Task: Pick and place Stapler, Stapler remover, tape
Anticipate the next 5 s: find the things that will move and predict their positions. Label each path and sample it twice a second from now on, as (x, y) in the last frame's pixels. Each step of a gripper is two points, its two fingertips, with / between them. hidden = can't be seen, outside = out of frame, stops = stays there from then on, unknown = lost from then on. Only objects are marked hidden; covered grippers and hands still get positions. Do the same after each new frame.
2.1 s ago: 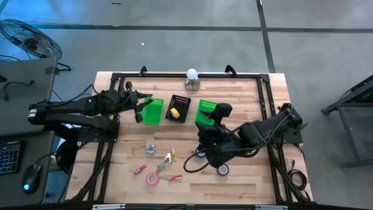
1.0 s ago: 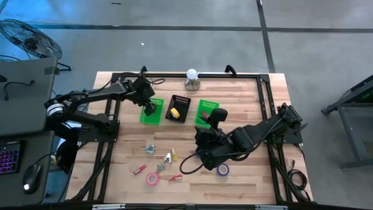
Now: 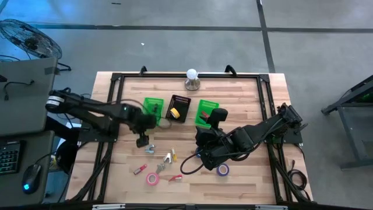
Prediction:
light blue staple remover: (150, 149) (150, 149) (150, 149) (150, 149) (150, 149) hidden hidden hidden (153, 115) hidden hidden
robot's left gripper: (146, 129)/(147, 140) (143, 139)/(145, 150) (145, 141)/(146, 152) (148, 143)/(148, 154) (149, 143)/(149, 154) (154, 143)/(154, 147) (158, 125)/(158, 129) (156, 106)/(156, 110) (154, 113)/(156, 119) (152, 110)/(155, 121) (142, 140)/(147, 150)

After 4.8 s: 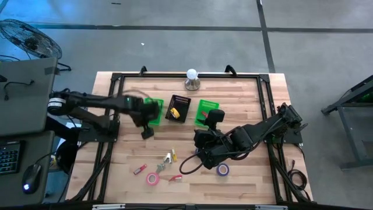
pink stapler: (140, 169) hidden (140, 169) (140, 169) (149, 158) (166, 157) (179, 166) (183, 170) (183, 170) (188, 155) (207, 116)
robot's left gripper: (147, 126)/(151, 136) (140, 154)/(146, 164) (134, 161)/(139, 173) (135, 163)/(139, 173) (143, 160)/(144, 162) (163, 156)/(164, 159) (179, 166)/(179, 169) (181, 167)/(180, 170) (181, 167)/(180, 170) (184, 159)/(182, 169) (174, 129)/(177, 138)
robot's right gripper: (195, 129)/(198, 120) (196, 131)/(198, 121) (194, 138)/(195, 128) (192, 141)/(194, 131) (191, 151)/(192, 140) (189, 166)/(185, 156) (187, 172)/(181, 163) (185, 174)/(181, 167) (183, 171)/(182, 170) (183, 158)/(183, 158) (212, 105)/(212, 104)

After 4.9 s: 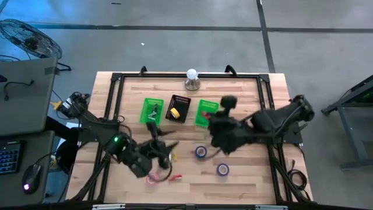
pink stapler: (207, 116) hidden (203, 111) stops
purple tape roll: (223, 170) (223, 170) (223, 170) (223, 170) (223, 170) hidden hidden hidden (198, 146) (189, 140) (184, 142)
robot's left gripper: (176, 132)/(179, 142) (170, 130)/(172, 138) (166, 131)/(167, 139) (165, 132)/(166, 141) (162, 137)/(163, 145) (165, 139)/(166, 147) (165, 139)/(166, 148) (165, 140)/(166, 149) (167, 136)/(168, 144) (180, 141)/(182, 149) (186, 144)/(187, 153)
robot's right gripper: (207, 114)/(207, 113) (207, 100)/(207, 99) (208, 111)/(208, 109) (205, 120)/(206, 112) (217, 160)/(215, 150) (221, 169)/(220, 162) (223, 168)/(223, 160) (218, 164)/(218, 162) (206, 153)/(205, 152) (187, 133)/(187, 131) (181, 136)/(181, 135)

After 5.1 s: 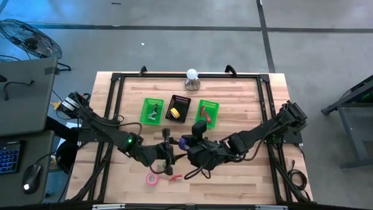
purple tape roll: (184, 143) (186, 147) (185, 144) (180, 126) (180, 120) (181, 114) (182, 109) stops
robot's left gripper: (188, 144)/(188, 153) (189, 152)/(189, 154) (190, 152)/(190, 154) (179, 119)/(179, 121) (175, 101)/(175, 102) (175, 104)/(177, 109) (167, 123)/(169, 129) (160, 158)/(164, 165) (157, 163)/(161, 170) (157, 166)/(161, 172) (159, 166)/(161, 170)
robot's right gripper: (182, 137)/(182, 136) (183, 140)/(183, 139) (184, 142)/(184, 137) (207, 133)/(213, 123) (211, 129)/(215, 119) (208, 125)/(211, 115) (207, 126)/(210, 117) (207, 128)/(209, 118) (206, 135)/(207, 125) (205, 140)/(206, 130) (206, 144)/(207, 134)

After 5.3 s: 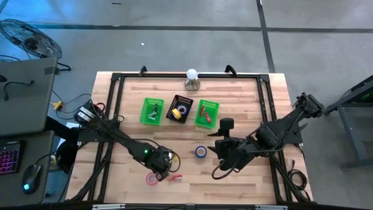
yellow stapler: (174, 156) (177, 153) (177, 153) (177, 153) (177, 153) (177, 153) (177, 153) (178, 154) (178, 154) (180, 153) (182, 151)
robot's left gripper: (159, 165)/(159, 166) (157, 133)/(158, 134) (151, 111)/(152, 112) (148, 111)/(151, 116) (151, 120)/(156, 129) (159, 137)/(154, 147) (169, 145)/(163, 153) (174, 151)/(167, 158) (176, 155)/(167, 161) (177, 156)/(172, 159) (178, 154)/(175, 157)

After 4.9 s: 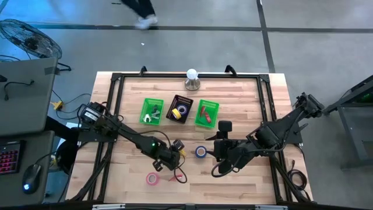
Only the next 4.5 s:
blue tape roll: (200, 152) (200, 152) (200, 152) hidden hidden hidden hidden hidden (191, 148) (187, 151)
robot's left gripper: (178, 155)/(174, 158) (171, 134)/(169, 138) (154, 110)/(154, 115) (153, 109)/(154, 119) (152, 116)/(154, 129) (155, 128)/(155, 143) (154, 134)/(155, 149) (165, 134)/(166, 150) (184, 145)/(180, 162) (188, 151)/(183, 168)
robot's right gripper: (205, 151)/(206, 141) (206, 151)/(206, 141) (206, 151)/(206, 141) (207, 155)/(206, 144) (207, 149)/(207, 140) (202, 151)/(201, 143) (200, 151)/(199, 145) (199, 145)/(199, 143) (192, 142)/(192, 140) (186, 146)/(186, 145)

